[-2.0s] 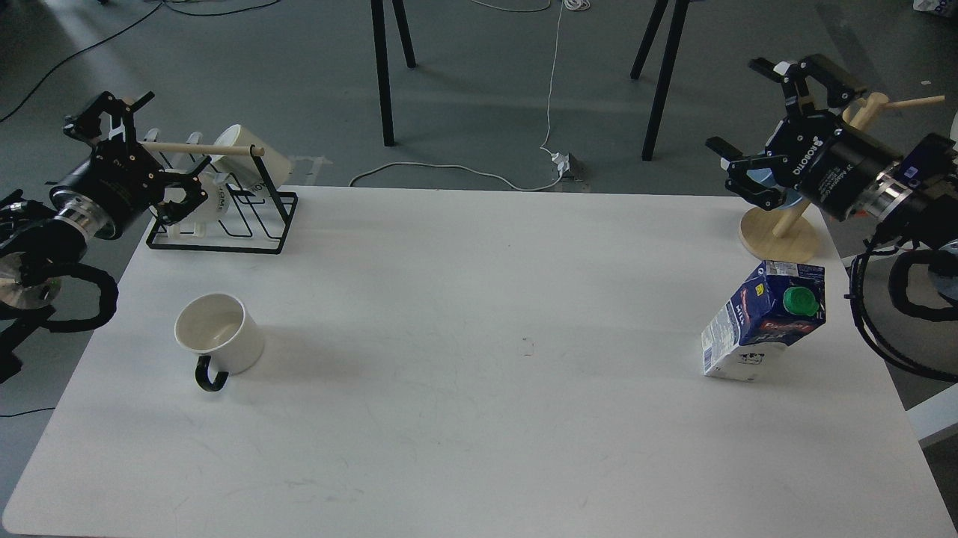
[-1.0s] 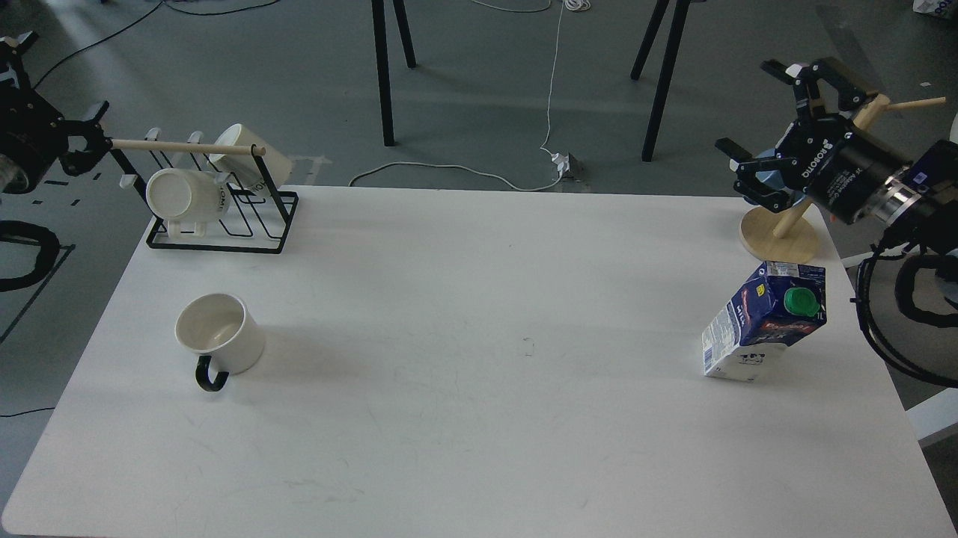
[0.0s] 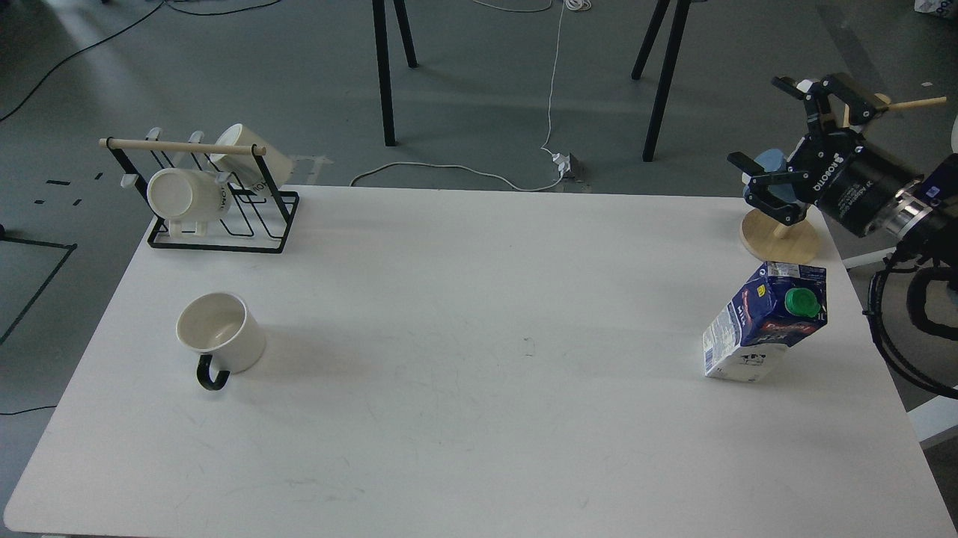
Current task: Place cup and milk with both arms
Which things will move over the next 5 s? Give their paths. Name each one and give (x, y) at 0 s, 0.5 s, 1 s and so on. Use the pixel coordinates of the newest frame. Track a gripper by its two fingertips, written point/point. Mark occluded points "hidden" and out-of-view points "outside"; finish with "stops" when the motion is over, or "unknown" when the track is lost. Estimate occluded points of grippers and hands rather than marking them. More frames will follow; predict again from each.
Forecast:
robot's left gripper: outside outside outside/(101, 52) outside/(215, 55) outside/(140, 24) (158, 62)/(117, 71) (149, 299)/(94, 281) (174, 306)/(120, 298) (202, 325)/(151, 319) (218, 332)/(177, 328) (203, 340)/(201, 340)
robot's right gripper: (770, 92)/(728, 161) (768, 98)/(728, 167) (753, 104)/(714, 172) (753, 105)/(715, 173) (752, 118)/(715, 185) (756, 133)/(719, 198) (754, 135)/(717, 200) stops

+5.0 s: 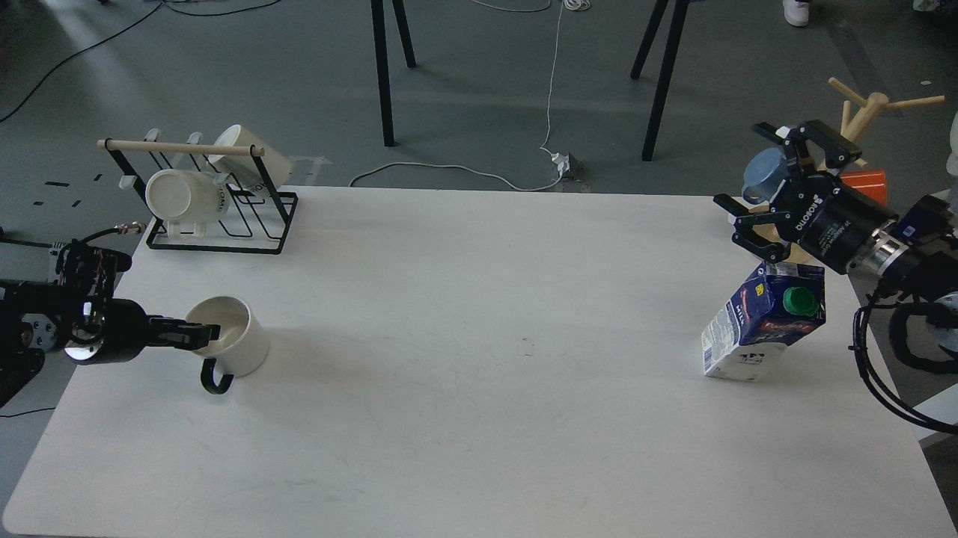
white mug with black handle: (228, 339) (303, 352) (401, 356) (484, 367) (484, 372) stops
robot's left gripper: (203, 339)/(201, 339) (216, 296)/(214, 296) (409, 304)/(408, 303) (471, 351)/(462, 344) (485, 359)/(451, 333) (379, 196)/(365, 233) (260, 164)/(273, 217) (272, 182)/(276, 232) (274, 209)/(278, 258) (284, 233)/(287, 281) (289, 245)/(292, 293)
robot's right gripper: (750, 139)/(713, 203) (752, 134)/(714, 199) (785, 85)/(736, 151) (788, 92)/(739, 157) (787, 82)/(735, 148) outside outside outside outside/(928, 425) (844, 391)/(773, 410) (795, 376)/(727, 389)

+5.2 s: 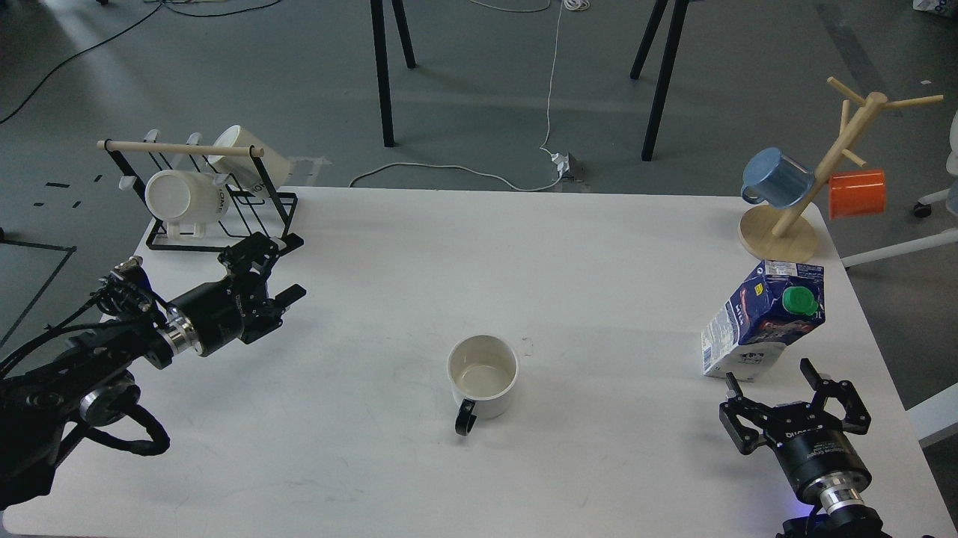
blue and white milk carton: (763, 321) (764, 319) (765, 318) (765, 317) (750, 313) (718, 303) (653, 305) (580, 341) (569, 351) (564, 354) (560, 356)
robot's left gripper: (296, 254)/(299, 301) (301, 263)/(304, 311) (304, 273)/(307, 320) (311, 287)/(314, 334) (305, 294)/(308, 341) stops
robot's right gripper: (794, 368)/(726, 380) (803, 341)/(734, 351) (791, 342)/(722, 351) (783, 333)/(716, 341) (752, 326)/(719, 329) (736, 317)/(705, 321) (638, 320)/(607, 332) (585, 349)/(554, 365) (579, 364)/(533, 390) (586, 369)/(529, 402) (656, 409)/(597, 446)

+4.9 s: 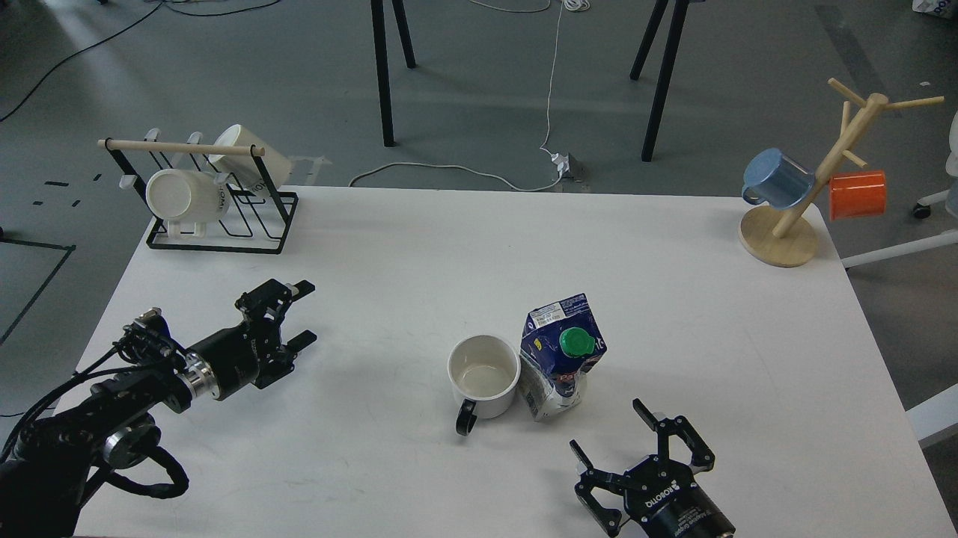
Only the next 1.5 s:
robot's left gripper: (307, 300)/(309, 347) (303, 295)/(306, 342) (282, 221)/(293, 270) (249, 114)/(273, 170)
robot's right gripper: (630, 410)/(572, 447) (861, 243)/(779, 279) (786, 132)/(712, 176) (799, 146)/(726, 185)

